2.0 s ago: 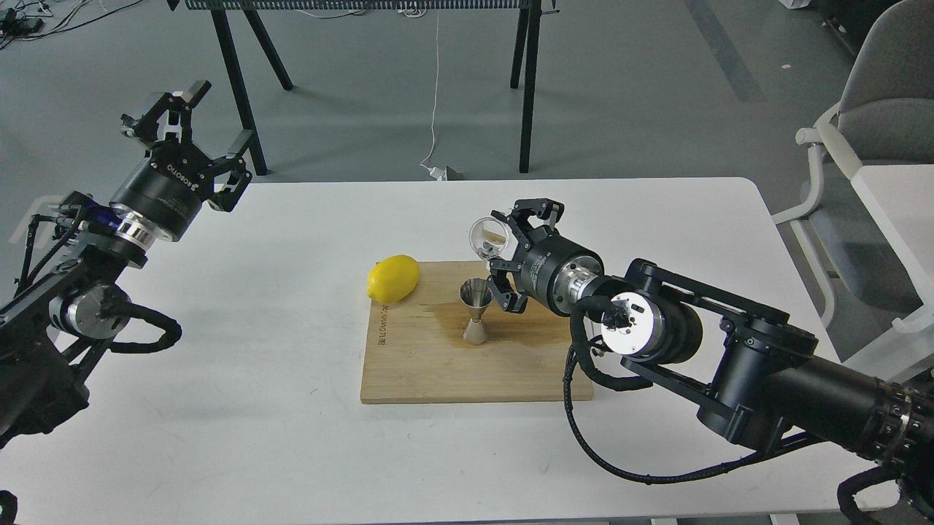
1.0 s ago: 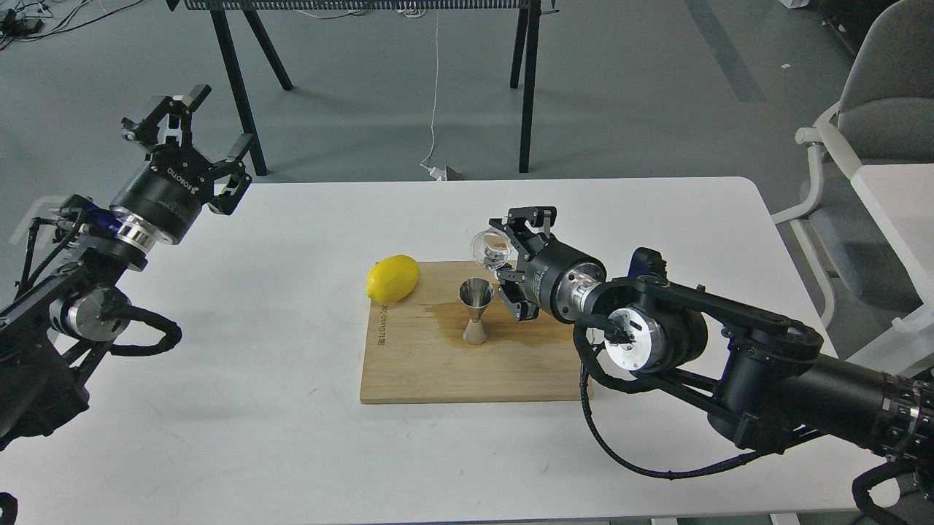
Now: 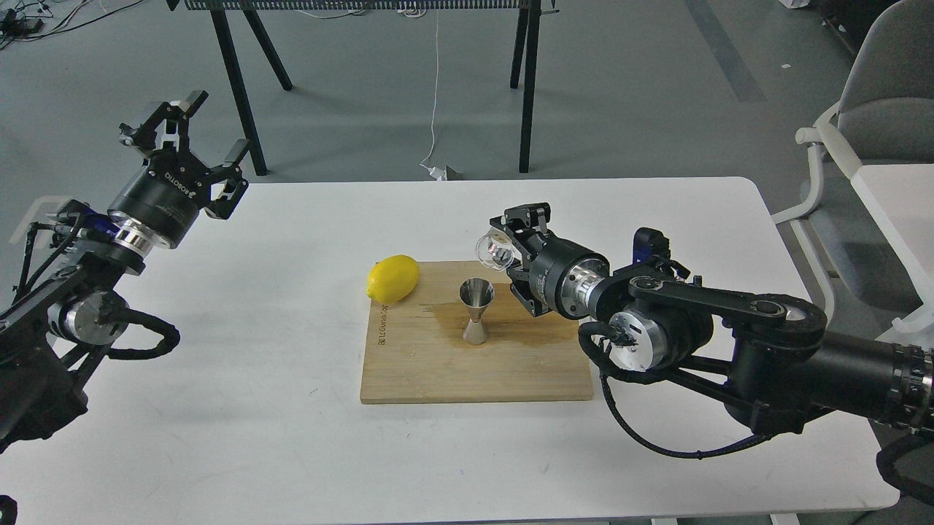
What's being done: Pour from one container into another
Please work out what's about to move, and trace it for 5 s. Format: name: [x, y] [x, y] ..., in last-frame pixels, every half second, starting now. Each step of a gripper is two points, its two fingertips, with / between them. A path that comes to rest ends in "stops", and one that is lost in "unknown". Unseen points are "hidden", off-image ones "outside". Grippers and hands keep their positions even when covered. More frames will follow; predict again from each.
small clear glass cup: [496, 251] [495, 252] [495, 254] [485, 255] [481, 253] [481, 256] [482, 257] [481, 255] [476, 253] [476, 257] [479, 260]
robot's right gripper: [497, 220]/[499, 251] [496, 218]/[501, 249] [494, 221]/[500, 251] [481, 224]/[490, 253] [475, 222]/[485, 250] [478, 226]/[489, 254] [477, 227]/[490, 254] [475, 227]/[490, 252] [468, 225]/[484, 250] [466, 232]/[483, 256] [470, 235]/[487, 258]

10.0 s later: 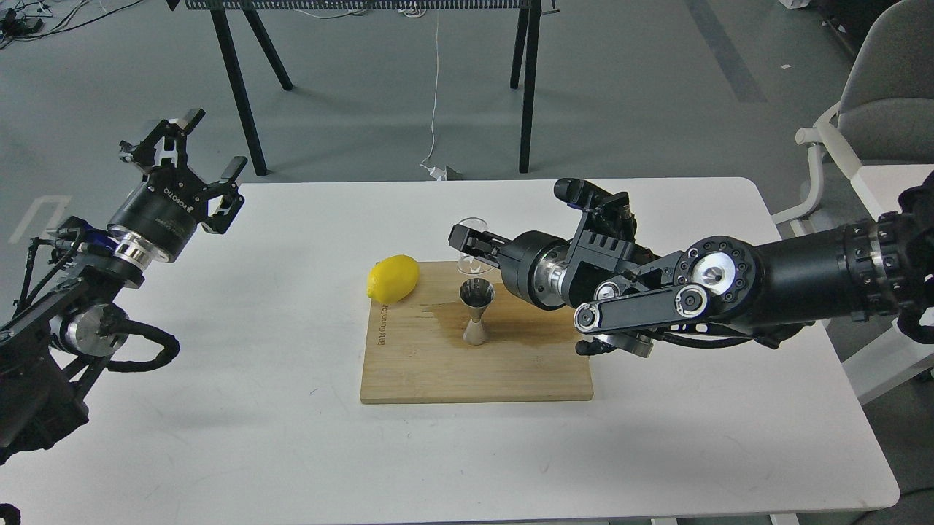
small clear glass cup: [471, 245] [479, 225] [545, 223] [666, 245] [722, 286] [731, 309] [711, 308] [706, 313] stops
robot's left gripper: [202, 115]/[240, 158] [202, 115]/[240, 158] [203, 120]/[241, 163] [203, 122]/[241, 165] [215, 127]/[252, 169] [216, 128]/[253, 170] stops
robot's right gripper: [455, 234]/[481, 245] [469, 200]/[491, 219] [559, 187]/[560, 219] [692, 208]/[671, 236] [756, 279]/[726, 298] [753, 302]/[721, 312] [724, 299]/[694, 308] [715, 303]/[683, 311] [719, 307]/[684, 316] [729, 315]/[676, 328] [743, 316]/[688, 331]

